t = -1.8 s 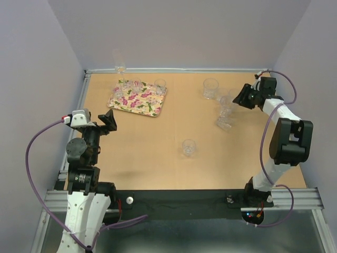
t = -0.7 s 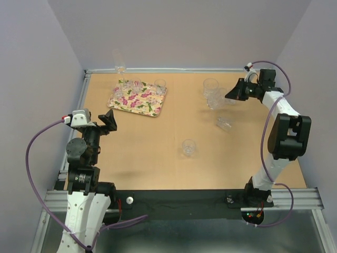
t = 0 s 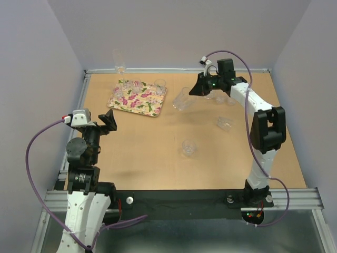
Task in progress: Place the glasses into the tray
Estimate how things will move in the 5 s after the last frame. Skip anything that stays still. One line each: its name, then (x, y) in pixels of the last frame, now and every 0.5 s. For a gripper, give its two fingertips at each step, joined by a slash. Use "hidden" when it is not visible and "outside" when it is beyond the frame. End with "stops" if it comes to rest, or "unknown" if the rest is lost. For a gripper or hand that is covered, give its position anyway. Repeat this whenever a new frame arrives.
tall clear glass: (183, 99) (172, 95) (162, 96) (156, 92) stops
robot's left gripper: (90, 111)/(111, 109) (90, 111)/(111, 109) (91, 111)/(111, 109) (91, 111)/(111, 109) (91, 111)/(111, 109) (91, 111)/(111, 109) (91, 111)/(111, 109) (90, 111)/(111, 109) (92, 112)/(112, 109) (94, 111)/(114, 109) (98, 110)/(118, 110)
robot's right gripper: (190, 93)/(190, 93) (176, 89)/(176, 89) (169, 90)/(169, 90) (163, 88)/(163, 88) (164, 90)/(164, 90) (165, 91)/(165, 91) (161, 90)/(169, 89) (160, 82)/(171, 77) (182, 98)/(192, 88) (198, 113)/(209, 101) (204, 122)/(213, 109)

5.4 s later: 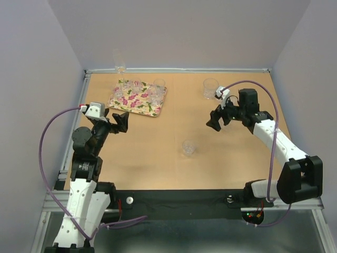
short clear glass: (189, 147) (189, 147) (189, 147) (189, 147) (189, 147) (189, 147) (189, 147) (187, 145) (172, 128) (138, 104) (131, 98)
robot's left gripper: (109, 108)/(128, 112) (127, 111)/(142, 118) (146, 120)/(158, 127) (158, 129)/(170, 135) (164, 134)/(177, 140) (170, 133)/(183, 138) (180, 137)/(188, 141) (184, 143)/(184, 143) (169, 126)/(169, 126) (129, 104)/(129, 104) (127, 98)/(127, 98)

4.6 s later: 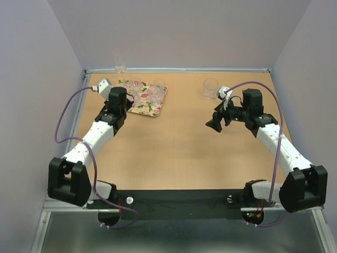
short clear glass: (132, 100) (131, 97) (131, 94) (130, 92) stops
robot's left gripper: (127, 100)/(127, 100) (128, 98)/(128, 98) (126, 96)/(126, 96) (123, 94)/(123, 94) (123, 96)/(124, 95) (121, 97)/(125, 92) (117, 89)/(123, 82) (106, 103)/(121, 96) (104, 111)/(121, 108) stops
robot's right gripper: (205, 123)/(214, 110) (206, 123)/(214, 109) (206, 123)/(215, 109) (206, 123)/(215, 109) (207, 122)/(216, 109) (208, 122)/(217, 108) (208, 122)/(217, 108) (211, 121)/(222, 108) (213, 122)/(225, 111) (224, 119)/(237, 118) (225, 121)/(231, 124)

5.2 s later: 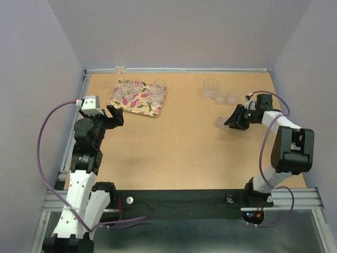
small clear glass: (224, 124) (222, 122) (223, 119) (222, 113) (205, 121) (191, 126) (184, 130) (177, 134) (176, 132) stops
robot's left gripper: (104, 109)/(121, 108) (104, 109)/(121, 108) (106, 109)/(123, 108) (117, 108)/(133, 112) (133, 112)/(147, 120) (142, 117)/(154, 123) (156, 121)/(167, 125) (161, 122)/(174, 123) (167, 125)/(177, 127) (171, 127)/(173, 128) (172, 128)/(172, 128)
robot's right gripper: (224, 124)/(229, 126) (225, 126)/(225, 126) (225, 123)/(225, 124) (227, 116)/(227, 116) (212, 126)/(212, 126) (207, 131)/(207, 131) (199, 135)/(199, 134) (184, 134)/(184, 133) (182, 131)/(182, 131) (183, 131)/(182, 131) (185, 133)/(180, 129)

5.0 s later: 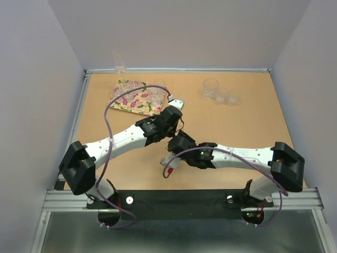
small clear glass: (177, 130) (179, 128) (174, 130) (157, 119) (142, 112) (125, 108) (117, 103) (115, 100) stops
robot's left gripper: (172, 128)/(172, 128) (173, 124)/(174, 124) (168, 128)/(169, 128) (151, 117)/(151, 117) (135, 112)/(136, 112) (118, 109)/(118, 108) (110, 104)/(110, 104) (109, 98)/(109, 98) (109, 96)/(110, 96) (109, 100)/(110, 99) (107, 100)/(109, 98)
robot's right gripper: (185, 133)/(180, 129) (191, 135)/(181, 126) (194, 134)/(185, 126) (196, 134)/(192, 123) (209, 120)/(213, 107) (216, 110)/(226, 101) (212, 119)/(223, 108) (213, 118)/(224, 107) stops

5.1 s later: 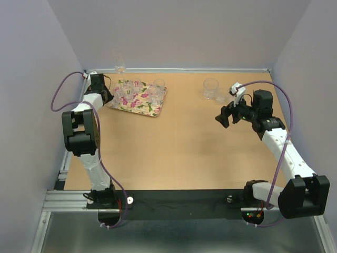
wide clear tumbler: (211, 89) (211, 89) (211, 89) (211, 89) (211, 89) (211, 89) (211, 89) (211, 89) (211, 89) (209, 90) (204, 87)
robot's left gripper: (106, 100)/(109, 98) (101, 94)/(110, 90) (95, 94)/(109, 89) (97, 109)/(115, 107) (101, 109)/(119, 108) stops
robot's right gripper: (215, 117)/(227, 107) (216, 116)/(228, 106) (219, 115)/(232, 105) (221, 115)/(234, 107) (221, 109)/(235, 103) (226, 87)/(241, 89) (227, 80)/(236, 81) (220, 82)/(226, 82) (212, 83)/(218, 83) (215, 85)/(215, 85) (209, 82)/(209, 82)

